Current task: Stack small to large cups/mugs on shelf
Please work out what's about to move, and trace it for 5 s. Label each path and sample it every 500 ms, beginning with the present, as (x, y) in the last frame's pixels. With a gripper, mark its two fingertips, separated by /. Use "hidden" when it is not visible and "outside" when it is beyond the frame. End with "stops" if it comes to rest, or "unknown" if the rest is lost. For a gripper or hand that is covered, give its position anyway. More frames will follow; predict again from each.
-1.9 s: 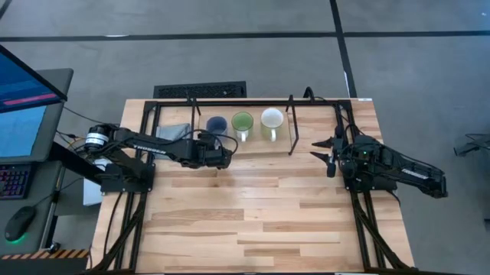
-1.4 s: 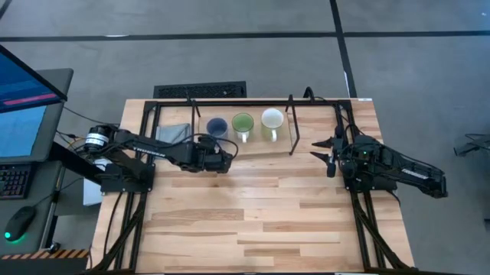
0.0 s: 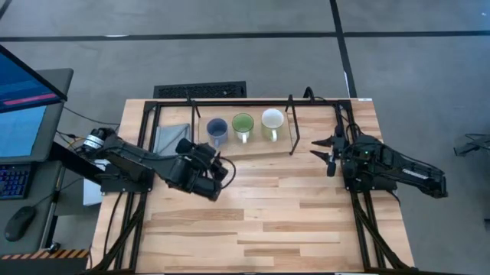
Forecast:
robot's left gripper: (208, 142)/(219, 150) (198, 144)/(209, 152) (182, 134)/(194, 141) (159, 118)/(172, 124) (137, 111)/(151, 113) (134, 110)/(148, 110) (146, 113)/(159, 115) (151, 115)/(164, 119) (163, 125)/(174, 132) (172, 134)/(181, 145) (200, 161)/(200, 177)
robot's right gripper: (310, 152)/(312, 143) (312, 141)/(315, 132) (313, 123)/(318, 115) (313, 113)/(319, 106) (321, 104)/(327, 98) (324, 98)/(330, 92) (323, 98)/(329, 91) (323, 98)/(329, 92) stops

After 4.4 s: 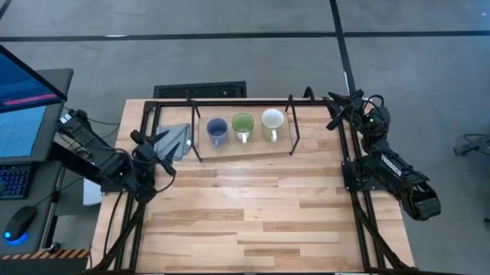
robot's left gripper: (169, 131)/(180, 142) (199, 171)/(198, 187) (196, 126)/(201, 139) (178, 109)/(186, 118) (172, 107)/(181, 115) (168, 112)/(176, 121) (170, 118)/(178, 126) (172, 120)/(179, 129) (174, 121)/(181, 130) (175, 118)/(182, 127) (174, 118)/(181, 126)
robot's right gripper: (323, 98)/(329, 92) (322, 100)/(327, 93) (320, 103)/(325, 96) (319, 104)/(324, 97) (322, 101)/(327, 94) (324, 100)/(329, 94) (322, 103)/(329, 98) (325, 111)/(332, 106) (324, 114)/(330, 109) stops

